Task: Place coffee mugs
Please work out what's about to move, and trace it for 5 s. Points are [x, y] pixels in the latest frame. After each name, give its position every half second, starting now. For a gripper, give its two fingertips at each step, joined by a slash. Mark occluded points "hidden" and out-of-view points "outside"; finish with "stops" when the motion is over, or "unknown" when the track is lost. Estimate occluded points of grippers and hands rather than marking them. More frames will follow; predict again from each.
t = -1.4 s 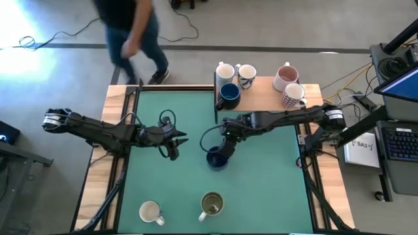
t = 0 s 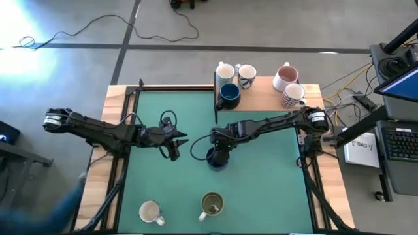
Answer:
navy blue mug: [217, 159] [227, 155] [237, 152] [246, 138] [255, 119] [260, 103] [260, 98] stops
robot's right gripper: [217, 150]/[218, 146] [222, 151]/[222, 150] [234, 143]/[234, 143] [246, 122]/[246, 122] [255, 103]/[255, 102] [259, 90]/[259, 90] [262, 84]/[262, 83] [260, 81]/[260, 80] [260, 82]/[260, 80] [261, 82]/[261, 79] [260, 91]/[261, 89]

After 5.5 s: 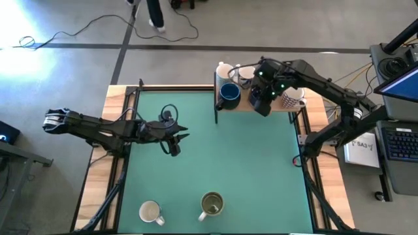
navy blue mug: [259, 95] [259, 95] [259, 95] [259, 95] [260, 94] [261, 91] [261, 86] [261, 82] stops
robot's right gripper: [256, 101]/[257, 99] [256, 103]/[258, 99] [253, 101]/[255, 97] [252, 101]/[255, 97] [255, 102]/[255, 101] [259, 101]/[259, 101] [262, 96]/[262, 96] [262, 91]/[262, 91] [261, 90]/[261, 89] [261, 88]/[261, 87] [260, 85]/[260, 84]

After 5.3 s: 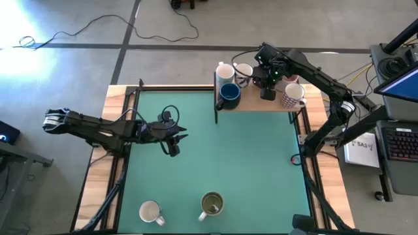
robot's right gripper: [262, 83]/[262, 83] [259, 84]/[259, 84] [259, 85]/[259, 84] [260, 85]/[260, 84] [262, 86]/[262, 85] [260, 84]/[260, 84] [260, 85]/[260, 83] [260, 80]/[261, 79] [260, 81]/[261, 80] [250, 109]/[251, 108] [237, 154]/[237, 151]

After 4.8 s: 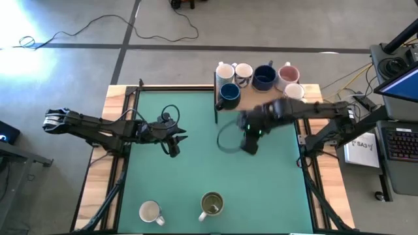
white mug with green interior: [212, 204] [212, 204] [212, 204] [212, 204] [222, 200] [240, 181] [248, 157] [251, 144] [252, 139] stops
robot's right gripper: [244, 134]/[245, 132] [232, 173]/[235, 169] [223, 197]/[226, 193] [220, 200]/[223, 196] [222, 196]/[222, 196] [242, 167]/[242, 167] [248, 146]/[248, 146] [253, 133]/[253, 132] [252, 129]/[252, 127] [244, 131]/[245, 129] [240, 141]/[243, 138]

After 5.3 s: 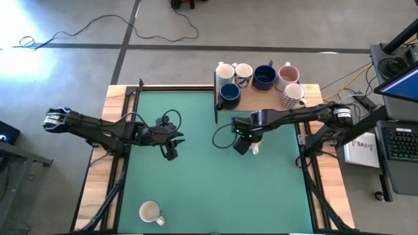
white mug with green interior: [252, 137] [253, 136] [256, 131] [259, 118] [263, 108] [267, 102] [269, 99] stops
robot's right gripper: [241, 142]/[243, 139] [245, 142]/[245, 142] [250, 135]/[250, 135] [255, 119]/[255, 119] [259, 108]/[259, 108] [262, 103]/[262, 103] [265, 105]/[265, 105] [266, 107]/[266, 107] [266, 106]/[266, 106] stops

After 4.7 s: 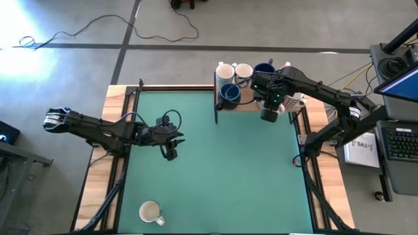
plain white mug: [151, 212] [151, 212] [151, 212] [151, 212] [151, 212] [151, 212] [151, 212] [151, 212] [165, 200] [192, 171] [208, 153]
robot's left gripper: [184, 135]/[185, 139] [184, 135]/[185, 139] [184, 135]/[185, 139] [184, 139]/[185, 142] [182, 159]/[182, 161] [164, 182]/[164, 185] [150, 197]/[152, 201] [147, 201]/[148, 205] [162, 192]/[162, 192] [191, 159]/[191, 159] [213, 142]/[213, 142]
robot's right gripper: [266, 105]/[267, 104] [266, 104]/[267, 102] [266, 102]/[267, 99] [259, 104]/[260, 102] [246, 134]/[246, 132] [241, 164]/[241, 161] [243, 164]/[244, 162] [242, 163]/[243, 161] [243, 163]/[243, 161] [243, 164]/[244, 161] [250, 163]/[251, 161]

